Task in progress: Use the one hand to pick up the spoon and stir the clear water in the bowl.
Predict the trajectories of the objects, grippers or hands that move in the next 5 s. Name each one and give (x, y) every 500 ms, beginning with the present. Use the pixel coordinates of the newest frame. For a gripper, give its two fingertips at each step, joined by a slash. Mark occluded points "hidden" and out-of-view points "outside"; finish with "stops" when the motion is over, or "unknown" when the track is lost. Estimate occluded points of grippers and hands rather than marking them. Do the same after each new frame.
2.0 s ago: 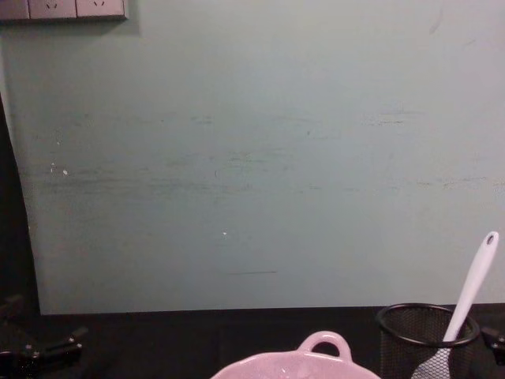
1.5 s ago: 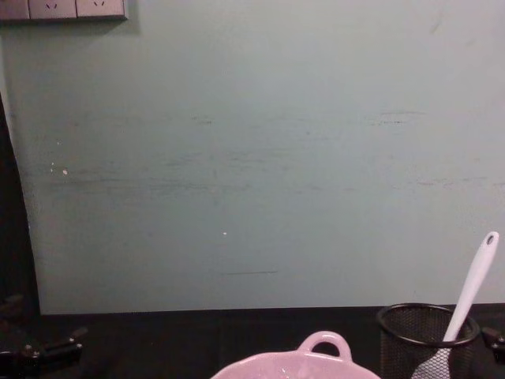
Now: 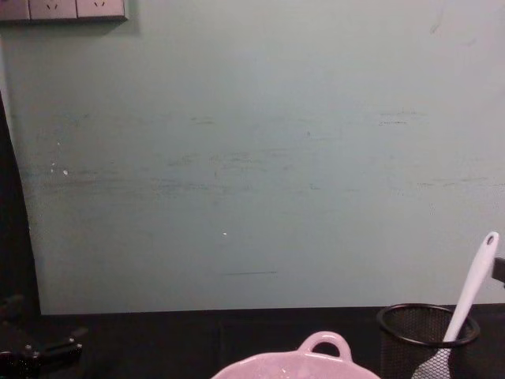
white silicone spatula: (454, 327) (454, 327) (454, 327) (454, 327) (452, 326) (446, 281) (437, 225) (433, 190) (433, 191) (414, 193) (313, 249)
robot's right gripper: (500, 268)/outside (475, 231)/outside (457, 229)/(491, 271) (458, 228)/(485, 259) (470, 236)/(482, 250) (462, 217)/(467, 220) (431, 136)/(438, 136) (425, 91)/(431, 91) (424, 92)/(430, 92) (406, 93)/(412, 93) (293, 151)/(299, 150)

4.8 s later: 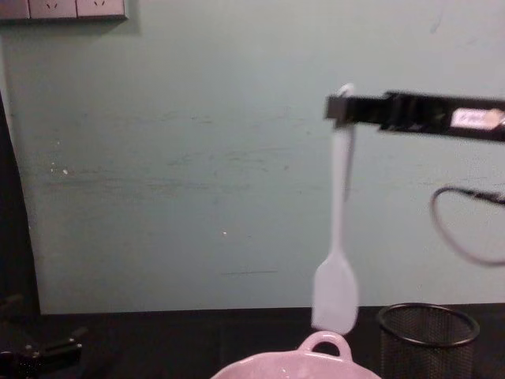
white silicone spatula: (338, 212) (275, 306) (255, 313) (311, 306) (311, 317) (265, 325) (271, 314) (309, 314) (289, 330) (272, 327) (305, 312)
robot's right gripper: (334, 107)/(340, 107) (261, 208)/(268, 206) (239, 222)/(245, 221) (310, 204)/(317, 203) (300, 214)/(306, 212) (246, 225)/(253, 223) (252, 219)/(259, 218) (310, 215)/(316, 213) (277, 232)/(284, 230) (241, 229)/(248, 227) (298, 217)/(304, 216)

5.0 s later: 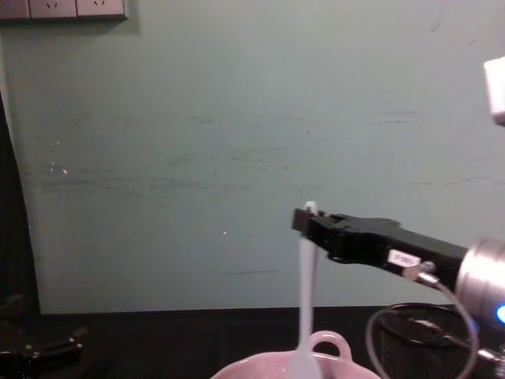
white silicone spatula: (305, 312) (335, 324) (273, 341) (295, 327) (317, 313) (335, 322) (257, 347) (268, 331) (294, 318) (342, 311) (289, 320)
robot's right gripper: (298, 217)/(304, 216) (328, 226)/(335, 224) (265, 237)/(273, 235) (238, 233)/(245, 231) (307, 219)/(314, 218) (326, 221)/(333, 220) (244, 243)/(251, 241) (235, 225)/(242, 223) (305, 221)/(311, 220) (333, 216)/(340, 215) (263, 238)/(270, 236)

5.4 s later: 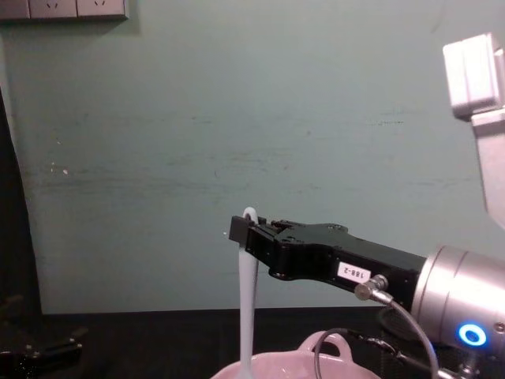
white silicone spatula: (247, 328) (297, 313) (278, 323) (258, 332) (257, 322) (299, 311) (315, 311) (279, 322) (329, 246) (387, 188) (427, 225)
robot's right gripper: (236, 226)/(244, 224) (286, 219)/(292, 217) (324, 217)/(330, 215) (265, 237)/(272, 235) (229, 223)/(236, 221) (294, 212)/(301, 210) (313, 221)/(320, 219) (265, 219)/(272, 217) (308, 120)/(315, 118) (373, 86)/(380, 85) (416, 122)/(423, 121)

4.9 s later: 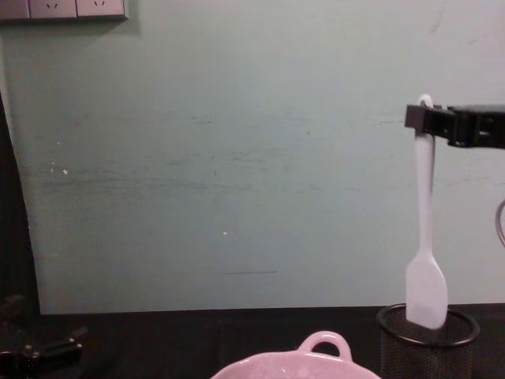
white silicone spatula: (426, 215) (431, 267) (433, 296) (435, 308) (435, 311) (440, 316) (451, 323) (459, 327) stops
robot's right gripper: (412, 115)/(419, 114) (421, 164)/(428, 164) (431, 199)/(438, 200) (441, 212)/(447, 213) (445, 216)/(451, 218) (451, 225)/(457, 228) (461, 224)/(484, 232) (480, 233)/outside outside outside outside

